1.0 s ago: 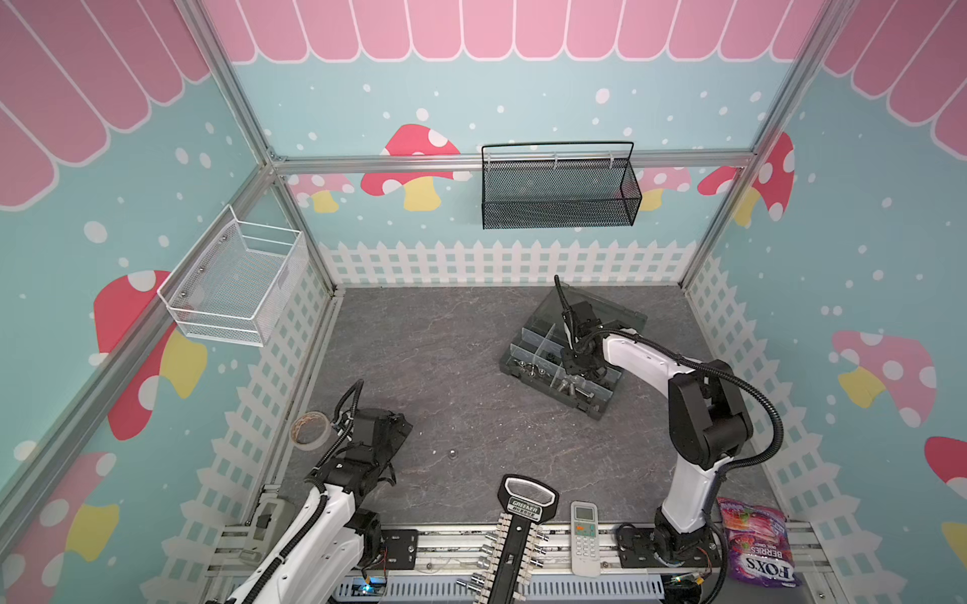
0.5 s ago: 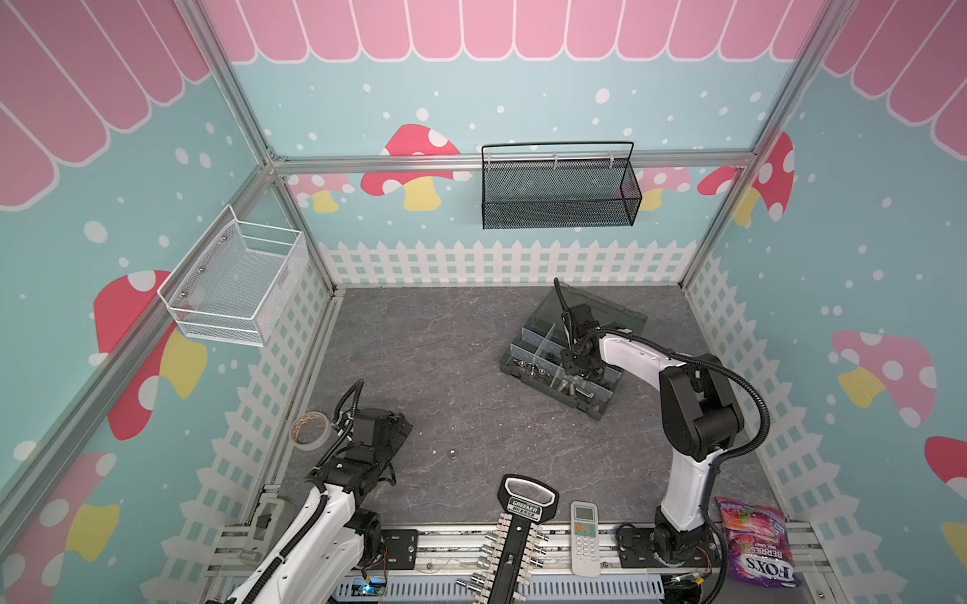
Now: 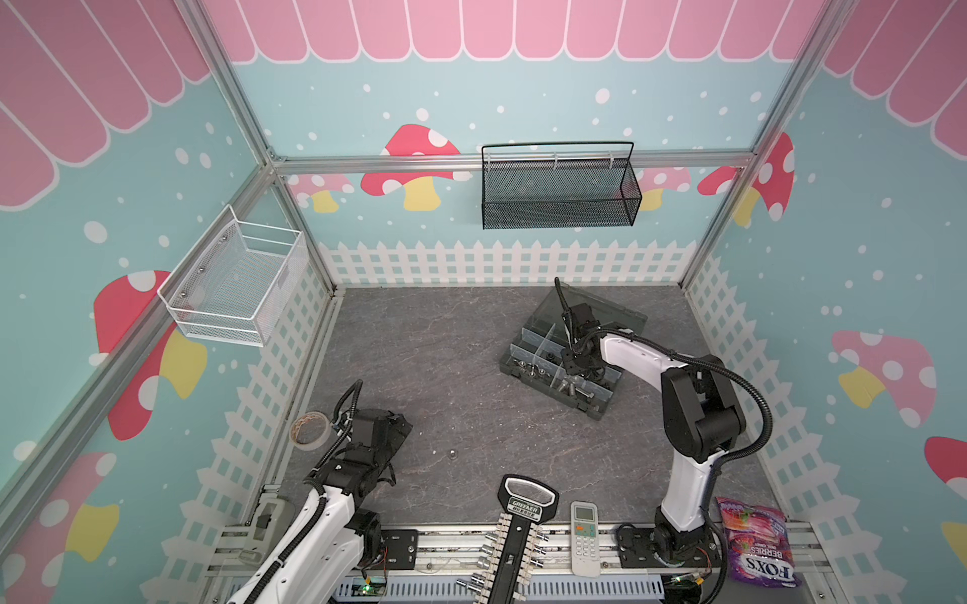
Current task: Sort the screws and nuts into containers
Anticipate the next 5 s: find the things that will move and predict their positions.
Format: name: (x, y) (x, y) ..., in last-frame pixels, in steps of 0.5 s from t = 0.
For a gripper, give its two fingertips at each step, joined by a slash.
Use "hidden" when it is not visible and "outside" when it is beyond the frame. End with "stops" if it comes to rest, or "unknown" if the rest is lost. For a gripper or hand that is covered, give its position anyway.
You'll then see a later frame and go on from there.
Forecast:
robot's right gripper: (571, 366)/(584, 363) (554, 350)/(571, 345) (511, 381)/(531, 370) (473, 417)/(494, 398) (455, 436)/(472, 415) (450, 439)/(466, 420) (444, 456)/(456, 438) (448, 461)/(457, 447) (453, 454)/(457, 448) (473, 429)/(479, 424) (539, 370)/(545, 368)

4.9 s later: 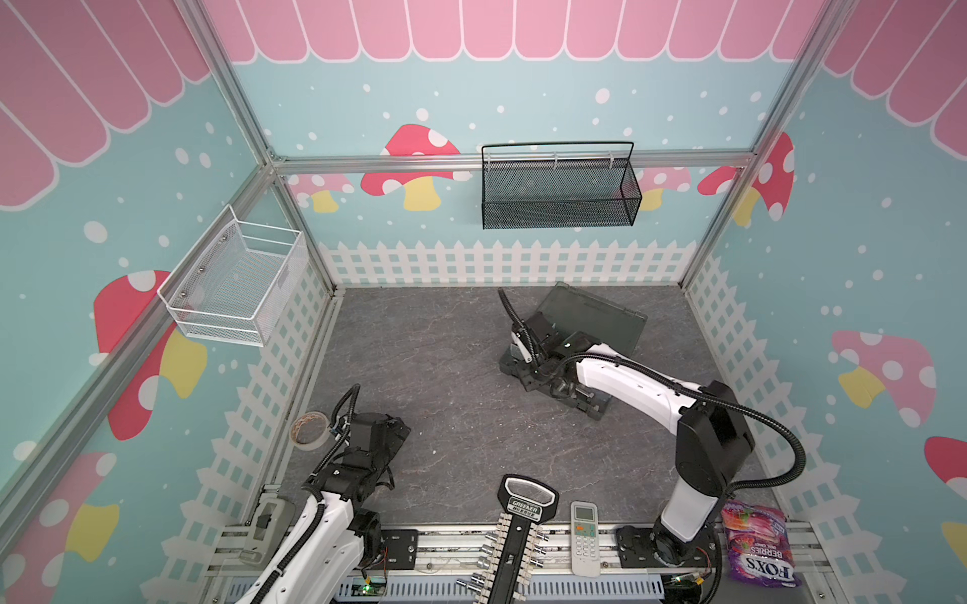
robot's left gripper: (377, 455)/(400, 422) (377, 456)/(400, 423) (377, 456)/(400, 423) (377, 456)/(399, 423) (369, 440)/(395, 409) (350, 418)/(383, 391) (339, 407)/(377, 387) (344, 401)/(385, 389) (361, 386)/(401, 380) (369, 365)/(407, 362) (373, 355)/(409, 353)
robot's right gripper: (525, 376)/(532, 372) (570, 363)/(577, 361) (576, 364)/(584, 363) (576, 363)/(594, 361) (600, 353)/(640, 355) (632, 363)/(675, 372) (653, 386)/(697, 400) (666, 381)/(710, 398) (666, 384)/(707, 400) (663, 384)/(704, 399) (653, 376)/(692, 387)

